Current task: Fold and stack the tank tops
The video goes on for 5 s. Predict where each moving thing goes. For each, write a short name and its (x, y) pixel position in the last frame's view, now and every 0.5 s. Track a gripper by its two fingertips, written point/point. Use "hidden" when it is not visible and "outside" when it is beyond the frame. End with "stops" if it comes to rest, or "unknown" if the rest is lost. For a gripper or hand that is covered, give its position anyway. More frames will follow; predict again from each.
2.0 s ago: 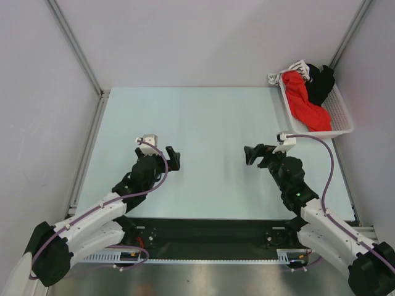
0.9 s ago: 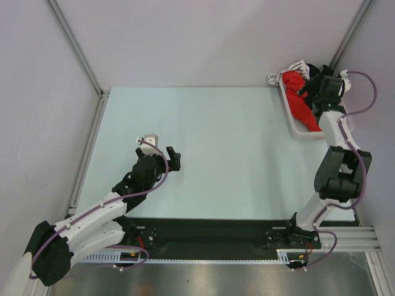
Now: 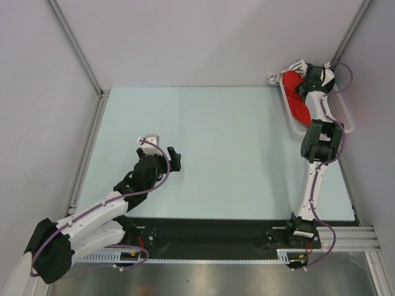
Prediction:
red tank top: (303, 101) (280, 72) (256, 142) (261, 195) (229, 182) (225, 192) (225, 193) (225, 193) (225, 193) (218, 190) (213, 189)
robot's left gripper: (159, 155)/(179, 154) (159, 153)/(179, 153) (159, 152)/(179, 152) (177, 152)/(193, 160) (176, 153)/(191, 165) (176, 155)/(193, 164) (196, 165)/(210, 177) (221, 180)/(231, 191) (225, 189)/(227, 191) (171, 149)/(171, 149) (152, 152)/(152, 152)
robot's right gripper: (300, 91)/(300, 91) (305, 42)/(305, 42) (287, 104)/(287, 104) (251, 137)/(251, 137) (225, 122)/(225, 122) (234, 144)/(249, 143) (240, 179)/(254, 179) (253, 170)/(266, 172) (255, 169)/(269, 172) (240, 179)/(256, 181) (236, 189)/(244, 190)

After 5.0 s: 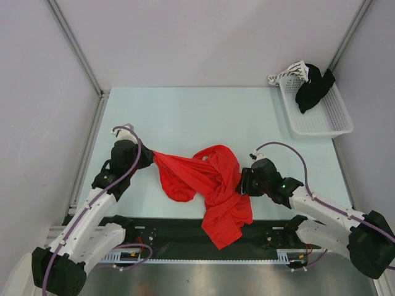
red tank top: (212, 189) (211, 187) (208, 159) (206, 161) (212, 161) (218, 161) (218, 161) (217, 160) (212, 149) (192, 144) (200, 177)
robot's left gripper: (153, 152)/(153, 152) (152, 151)/(152, 151) (151, 146)/(151, 146) (152, 151)/(152, 151) (153, 156)/(153, 156) (154, 157)/(154, 157) (153, 157)/(153, 157) (152, 156)/(152, 156) (152, 131)/(152, 131) (79, 123)/(79, 123) (111, 97)/(111, 97)
robot's right gripper: (236, 189)/(244, 190) (240, 166)/(240, 166) (245, 125)/(260, 130) (231, 168)/(246, 168) (262, 159)/(262, 159) (248, 153)/(261, 155) (234, 178)/(243, 177) (243, 176)/(243, 176) (270, 112)/(270, 112) (336, 114)/(336, 114) (306, 84)/(306, 84)

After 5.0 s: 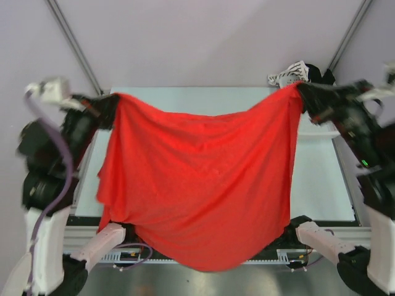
red tank top: (201, 179) (204, 145) (206, 103) (195, 181) (201, 167) (204, 151) (206, 150) (207, 154) (207, 154) (207, 154) (203, 153)
robot's left gripper: (118, 92)/(118, 92) (130, 50)/(130, 50) (18, 121)/(18, 121) (64, 71)/(64, 71) (154, 85)/(154, 85) (167, 75)/(167, 75) (166, 84)/(173, 83) (143, 99)/(160, 92) (136, 131)/(148, 122) (148, 126)/(148, 126) (133, 114)/(133, 114)
robot's right gripper: (298, 80)/(298, 80) (275, 47)/(275, 47) (349, 92)/(349, 92) (343, 69)/(343, 69) (258, 85)/(258, 85) (252, 77)/(252, 77) (257, 80)/(257, 80) (256, 93)/(265, 100) (252, 145)/(263, 150) (257, 173)/(269, 178) (253, 188)/(264, 193)

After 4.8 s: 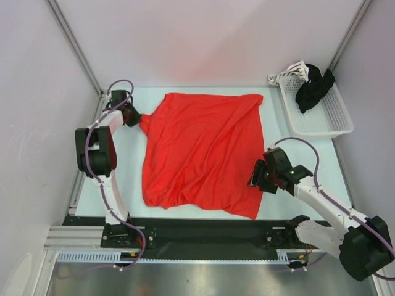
red tank top: (206, 154) (200, 152) (200, 148) (200, 148) (200, 148) (200, 148) (203, 145) stops
robot's left gripper: (140, 121)/(140, 121) (125, 108)/(125, 108) (122, 110)/(129, 103) (126, 138)/(141, 126) (136, 156)/(152, 144) (132, 179)/(148, 166) (136, 186)/(153, 174) (150, 194)/(164, 185) (159, 202)/(174, 192) (165, 190)/(173, 180) (154, 183)/(161, 175)
robot's right gripper: (249, 184)/(260, 188) (259, 192)/(264, 194) (274, 180)/(274, 180) (272, 177)/(282, 185) (258, 192)/(267, 197) (265, 206)/(265, 206) (290, 186)/(290, 186) (288, 190)/(288, 190) (286, 187)/(286, 187) stops

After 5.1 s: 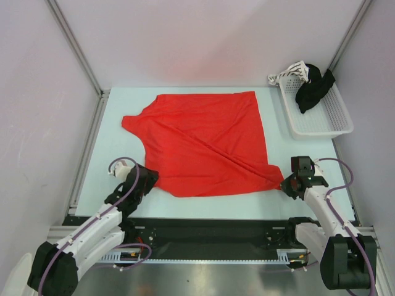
red tank top: (203, 145) (203, 145) (203, 145) (203, 145) (203, 145) (203, 145) (203, 144) (203, 139) stops
robot's left gripper: (149, 181)/(156, 172) (126, 166)/(135, 156) (140, 181)/(152, 169) (150, 182)/(161, 169) (150, 180)/(162, 167) (145, 179)/(156, 166) (150, 171)/(150, 171) (133, 159)/(133, 159) (138, 134)/(139, 134) (142, 133)/(157, 127) (155, 156)/(166, 153)
robot's right gripper: (284, 189)/(284, 189) (284, 189)/(284, 189) (284, 190)/(284, 190) (284, 190)/(284, 190) (284, 190)/(284, 190) (284, 189)/(284, 189) (285, 189)/(285, 189) (285, 189)/(285, 189) (285, 186)/(285, 186) (286, 178)/(286, 178) (286, 178)/(286, 178)

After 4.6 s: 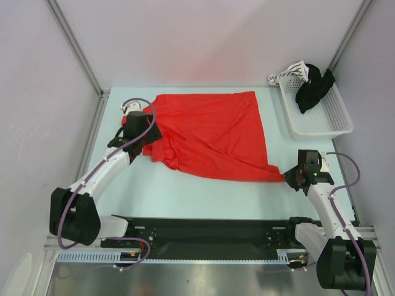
robot's left gripper: (145, 137)/(159, 132) (158, 156)/(163, 155) (139, 152)/(139, 152) (109, 166)/(109, 166) (112, 133)/(114, 131) (139, 137)/(151, 131) (173, 165)/(181, 164) (170, 171)/(177, 171) (173, 167)/(173, 167) (169, 165)/(169, 165) (162, 182)/(162, 182)
robot's right gripper: (286, 178)/(286, 178) (286, 178)/(286, 178) (286, 182)/(286, 182) (283, 188)/(283, 188) (285, 172)/(285, 172) (284, 165)/(284, 165) (283, 165)/(283, 165) (282, 166)/(282, 166) (282, 168)/(282, 168) (282, 171)/(282, 171) (279, 187)/(279, 187)

